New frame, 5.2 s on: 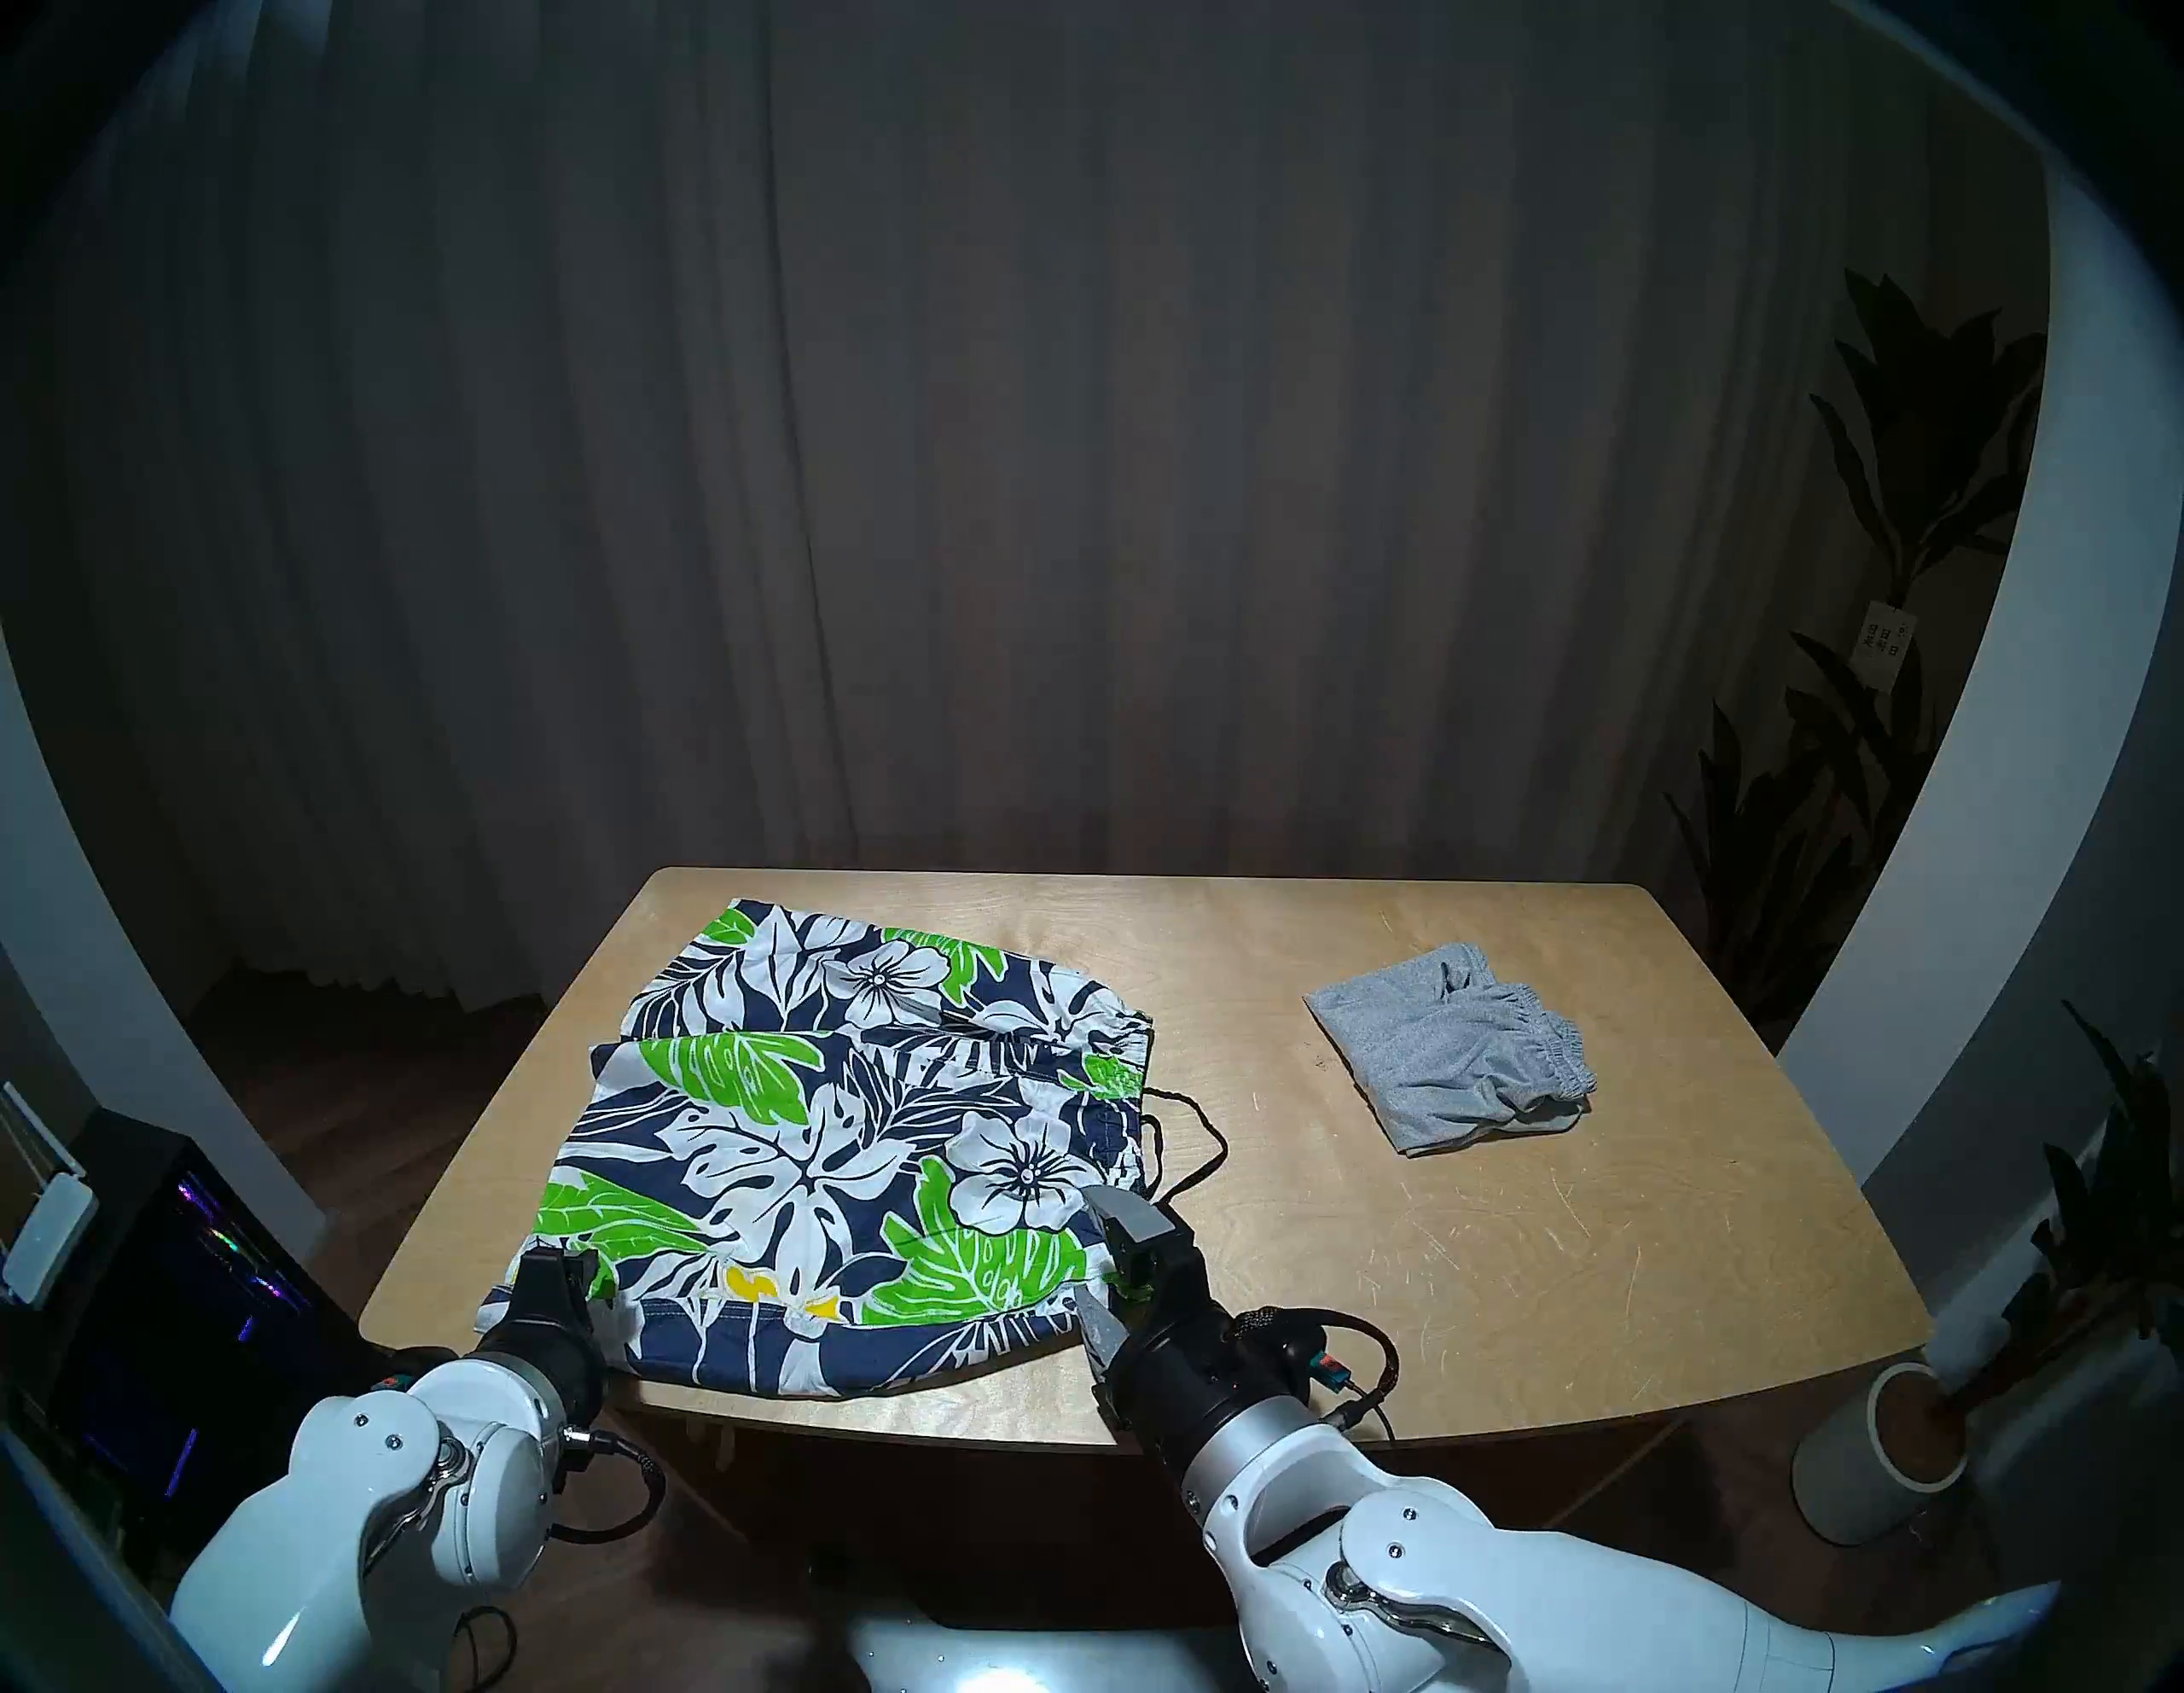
floral shorts: (840, 1154) (840, 1154) (840, 1154) (840, 1154) (840, 1154) (840, 1154) (840, 1152) (840, 1152) (848, 1152) (865, 1155) (885, 1164)
robot's left gripper: (595, 1377)/(599, 1272) (598, 1376)/(604, 1272) (600, 1377)/(605, 1272) (601, 1377)/(607, 1272) (601, 1377)/(607, 1272) (601, 1376)/(606, 1272) (603, 1378)/(609, 1274) (613, 1339)/(616, 1279) (605, 1311)/(605, 1308) (597, 1325)/(597, 1321) (599, 1344)/(599, 1341)
robot's right gripper: (1078, 1285)/(1087, 1190) (1071, 1263)/(1067, 1173) (1105, 1267)/(1106, 1172) (1147, 1334)/(1147, 1234) (1145, 1338)/(1139, 1237) (1115, 1341)/(1100, 1239) (1090, 1317)/(1071, 1219) (1062, 1281)/(1056, 1255) (1068, 1268)/(1067, 1265) (1087, 1274)/(1085, 1271) (1114, 1320)/(1113, 1317)

